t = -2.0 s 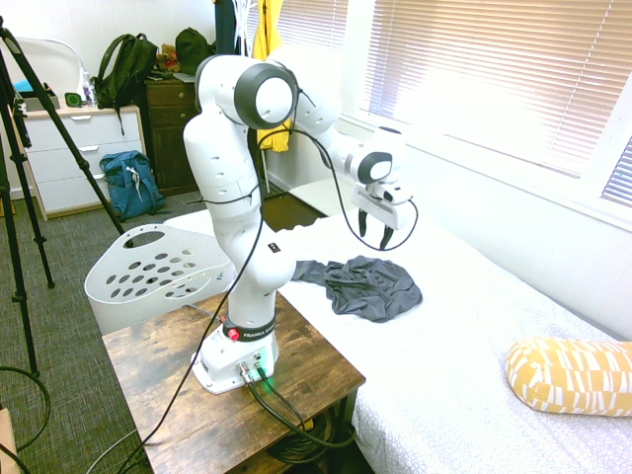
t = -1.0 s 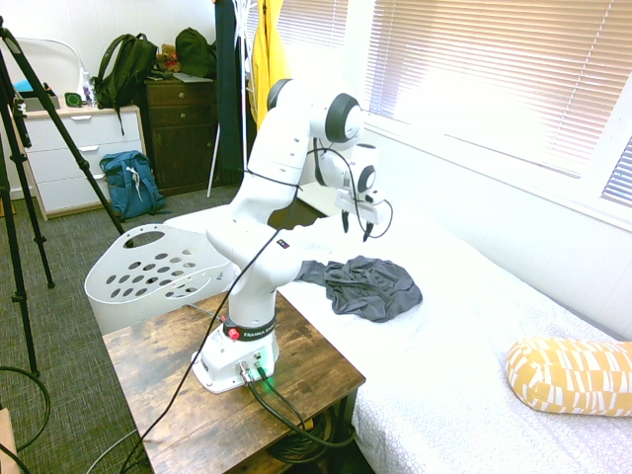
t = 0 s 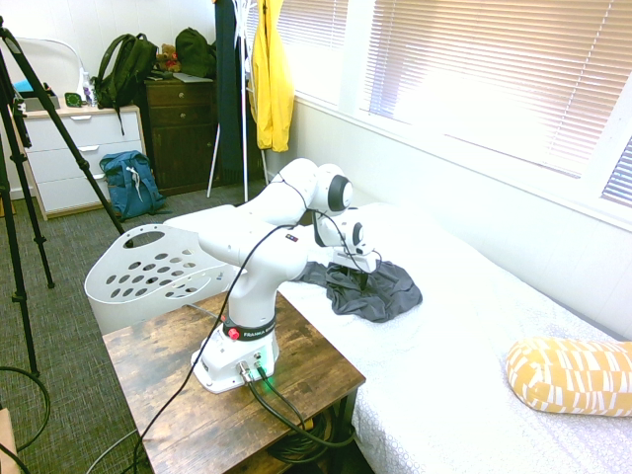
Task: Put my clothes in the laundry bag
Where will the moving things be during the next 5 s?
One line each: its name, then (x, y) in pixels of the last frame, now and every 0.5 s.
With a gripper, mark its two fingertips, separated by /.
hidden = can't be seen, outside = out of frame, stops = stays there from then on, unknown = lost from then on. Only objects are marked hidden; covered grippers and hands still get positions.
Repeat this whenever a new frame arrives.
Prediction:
dark grey garment: (365, 287) (365, 287) (365, 287) (365, 287) (358, 277) (333, 242) (274, 205) (194, 222) (161, 256) (158, 262) hidden
robot gripper: (347, 281)/(361, 290) (356, 288)/(361, 290) (353, 286)/(357, 287) (349, 278)/(353, 280) (345, 252)/(349, 254) (335, 192)/(339, 194) (256, 146)/(261, 147) (178, 173)/(183, 173) (140, 224)/(147, 224) (141, 234)/(150, 234) (148, 234)/(165, 234)

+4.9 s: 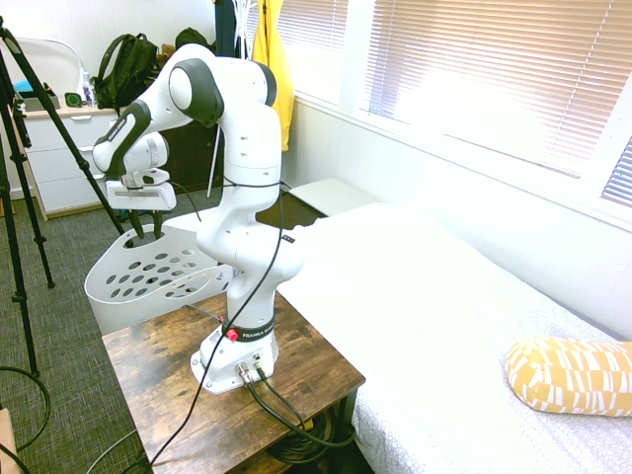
robot gripper: (141, 237)/(158, 237) (188, 215)/(209, 215) (230, 234)/(252, 237) (232, 239)/(251, 247) (238, 243)/(257, 253) (238, 238)/(255, 249) (240, 239)/(252, 247) (244, 243)/(250, 247) (246, 244)/(250, 247) (247, 244)/(251, 246) (229, 230)/(233, 231)

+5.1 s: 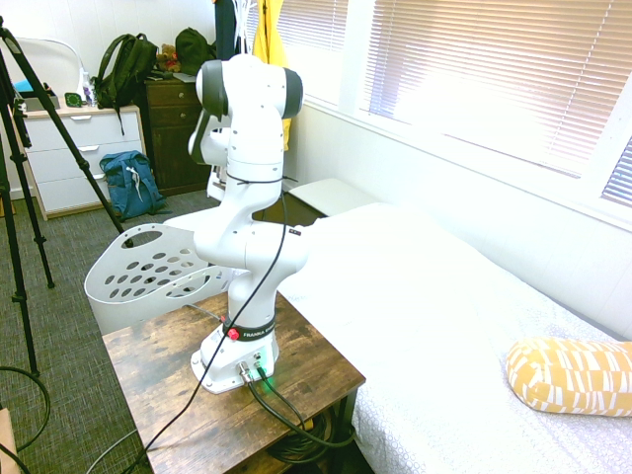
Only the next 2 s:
dark grey garment: (196, 305) (183, 288) hidden hidden hidden
robot gripper: (226, 227)/(230, 229) (179, 235)/(183, 237) (174, 241)/(181, 244) (206, 225)/(221, 233) (312, 226)/(330, 233)

